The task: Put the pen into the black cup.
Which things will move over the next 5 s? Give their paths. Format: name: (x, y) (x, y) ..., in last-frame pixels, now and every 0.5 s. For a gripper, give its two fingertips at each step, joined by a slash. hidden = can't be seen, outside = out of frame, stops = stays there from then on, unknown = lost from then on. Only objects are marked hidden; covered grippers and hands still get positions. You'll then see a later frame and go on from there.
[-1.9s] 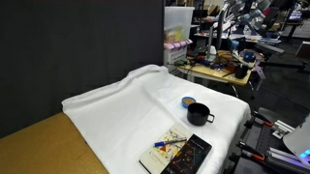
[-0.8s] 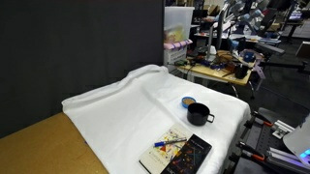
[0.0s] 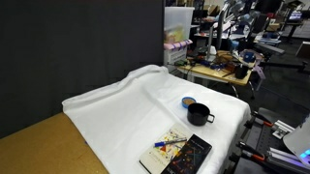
gripper: (248, 39)/(250, 42) (247, 38)/(248, 41) (245, 40)/(246, 43) (237, 44)/(241, 50) (234, 46)/(239, 53) (234, 46)/(239, 53) (225, 51)/(230, 59) (219, 58)/(226, 68) (218, 57)/(225, 67) (217, 57)/(224, 67) (203, 60)/(210, 71)

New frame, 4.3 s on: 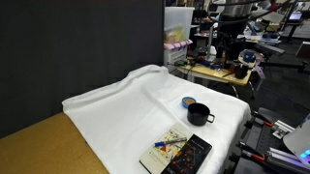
gripper: (218, 57)/(225, 67) (210, 57)/(217, 67) (198, 64)/(206, 75) (192, 65)/(200, 77) (192, 65)/(200, 77) (187, 63)/(193, 75) (175, 68)/(181, 81) (172, 75)/(178, 89) (168, 77)/(173, 91) (165, 72)/(170, 87) (165, 82)/(170, 96)

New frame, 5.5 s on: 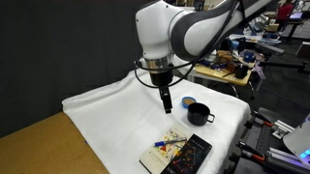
gripper: (164, 97)/(168, 111) (164, 100)/(168, 114) (164, 100)/(168, 114) (163, 105)/(166, 118) (164, 116)/(166, 129) (166, 118)/(168, 131) (166, 118)/(168, 131) (168, 122)/(170, 134) (170, 131)/(172, 145) (170, 134)/(173, 149) (170, 135)/(173, 149)

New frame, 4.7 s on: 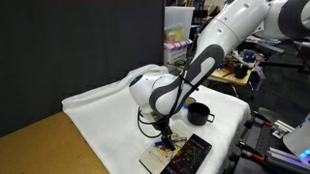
gripper: (170, 134)/(173, 149) (170, 134)/(173, 149) (170, 134)/(173, 148) (171, 131)/(173, 145) (171, 131)/(173, 146) (171, 132)/(173, 147) (172, 135)/(175, 150) (173, 136)/(176, 151) (173, 136)/(176, 151) (173, 137)/(176, 150) (173, 140)/(175, 146)

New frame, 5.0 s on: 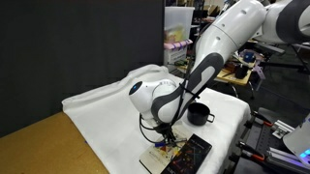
blue-capped marker pen: (171, 143) (171, 143) (168, 141) (163, 138) (158, 129) (160, 118) (163, 110) (166, 107) (167, 108) (167, 109) (167, 111)
gripper: (173, 140)/(175, 146) (174, 141)/(174, 144) (173, 141)/(173, 143) (166, 137)/(166, 139) (161, 129)/(161, 132) (162, 119)/(162, 121) (166, 109)/(166, 111) (169, 107)/(168, 108) (170, 107)/(169, 109) (170, 111)/(170, 113) (170, 111)/(170, 113)

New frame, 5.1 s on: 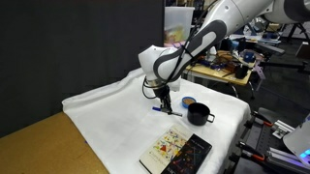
blue-capped marker pen: (167, 112) (168, 108) (168, 104) (169, 101) (168, 104) (167, 106) (166, 108) (169, 105) (172, 103) stops
gripper: (170, 112)/(170, 114) (169, 107)/(169, 109) (171, 102)/(170, 104) (172, 101)/(171, 103) (172, 101)/(171, 103) (168, 110)/(167, 112) (169, 108)/(168, 110) (172, 102)/(171, 103) (175, 103)/(174, 105) stops

